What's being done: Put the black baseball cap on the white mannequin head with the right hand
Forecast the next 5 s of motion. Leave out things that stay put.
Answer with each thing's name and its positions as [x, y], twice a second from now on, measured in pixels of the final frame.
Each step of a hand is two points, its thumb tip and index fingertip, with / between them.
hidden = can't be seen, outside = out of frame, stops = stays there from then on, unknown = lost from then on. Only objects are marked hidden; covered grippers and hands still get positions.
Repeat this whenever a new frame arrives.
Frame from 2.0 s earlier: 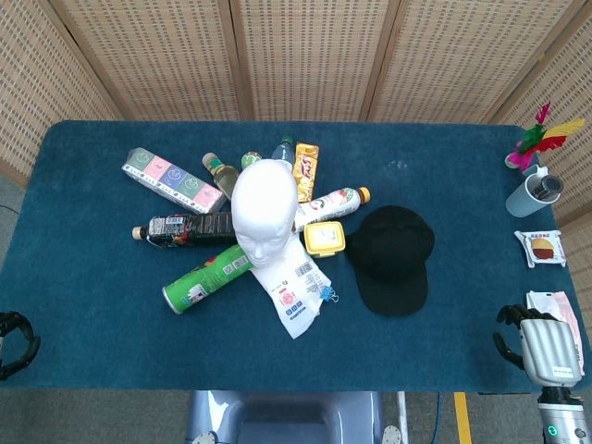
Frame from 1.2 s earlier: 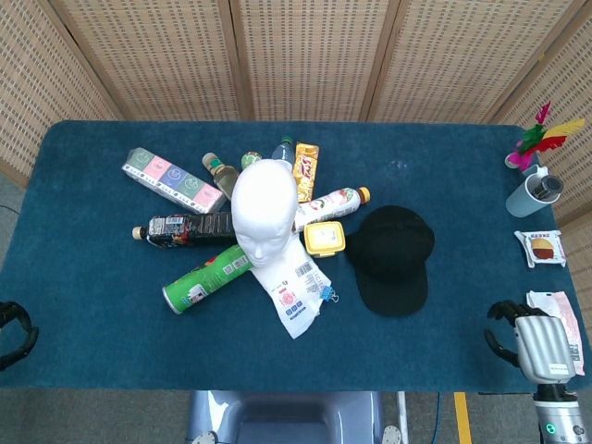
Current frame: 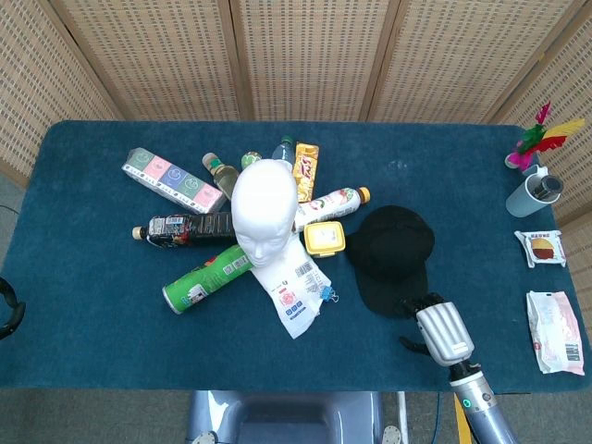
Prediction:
black baseball cap: [391, 258] [391, 258] [391, 258] [391, 258] [391, 258] [390, 245] [388, 224] [387, 212] [390, 202] stops
left robot hand: [22, 303]/[15, 305] [16, 306]/[7, 312] [13, 308]/[4, 313] [11, 309]/[2, 313] [10, 310]/[1, 314] [9, 312]/[0, 316] [8, 313]/[0, 317] [6, 314]/[0, 318] [4, 317]/[0, 321] stops
right robot hand: [401, 339]/[402, 306] [389, 328]/[391, 297] [391, 318]/[391, 290] [393, 311]/[391, 287] [396, 302]/[393, 286] [399, 288]/[400, 271] [406, 251]/[409, 235] [402, 234]/[409, 219] [408, 223]/[413, 209] stops

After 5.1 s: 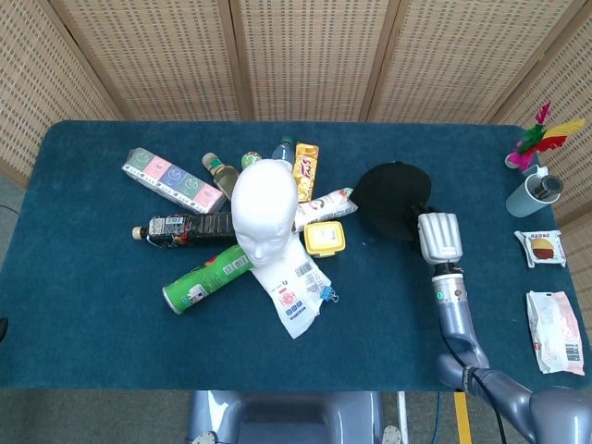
black baseball cap: [393, 199] [399, 189] [399, 173] [390, 152] [357, 141] [333, 138] [320, 132] [292, 133] [259, 145] [263, 161] [266, 179]
left robot hand: [5, 319]/[0, 323] [9, 318]/[0, 322] [12, 317]/[3, 321] [18, 317]/[9, 320] [18, 317]/[8, 321] [16, 318]/[6, 323] [14, 320]/[4, 324] [9, 323]/[1, 328] [4, 327]/[0, 331] [9, 325]/[0, 328] [13, 325]/[3, 329]
right robot hand: [410, 221]/[413, 207] [422, 219]/[427, 197] [428, 209]/[434, 186] [424, 197]/[426, 173] [395, 190]/[394, 165] [369, 182]/[366, 157] [351, 172]/[348, 146] [323, 170]/[317, 146] [290, 180]/[281, 161] [292, 198]/[284, 179] [295, 216]/[286, 199]

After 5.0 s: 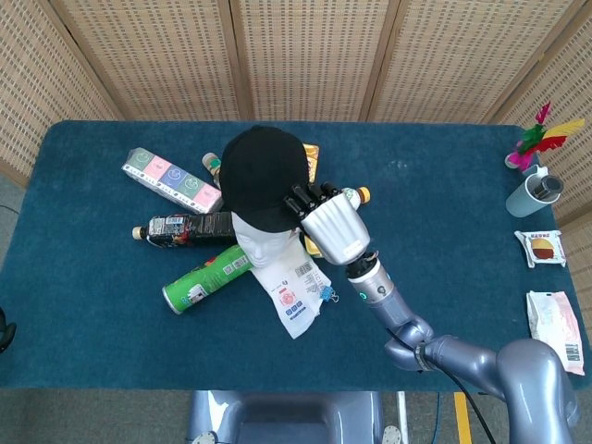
black baseball cap: [266, 179] [265, 193] [261, 201] [259, 205] [259, 208] [262, 213] [267, 215] stops
right robot hand: [295, 216]/[286, 199] [291, 232]/[282, 216] [285, 241]/[275, 225] [275, 246]/[265, 229] [270, 248]/[260, 232] [271, 255]/[257, 235] [276, 259]/[254, 231] [288, 262]/[261, 229] [300, 265]/[270, 233] [305, 267]/[273, 231] [346, 267]/[321, 225]

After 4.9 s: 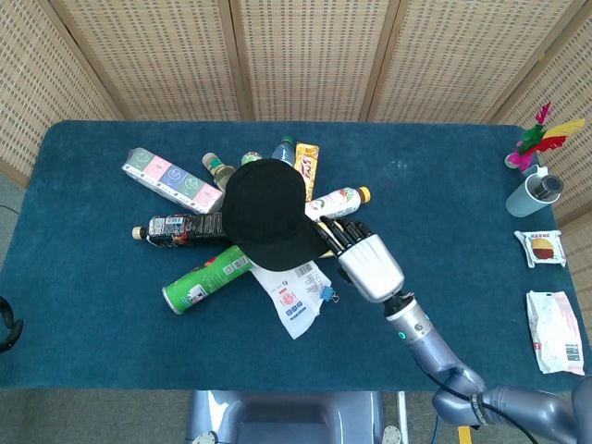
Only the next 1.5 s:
right robot hand: [339, 267]/[312, 223] [392, 261]/[383, 235] [438, 261]/[436, 254] [467, 275]/[466, 270]

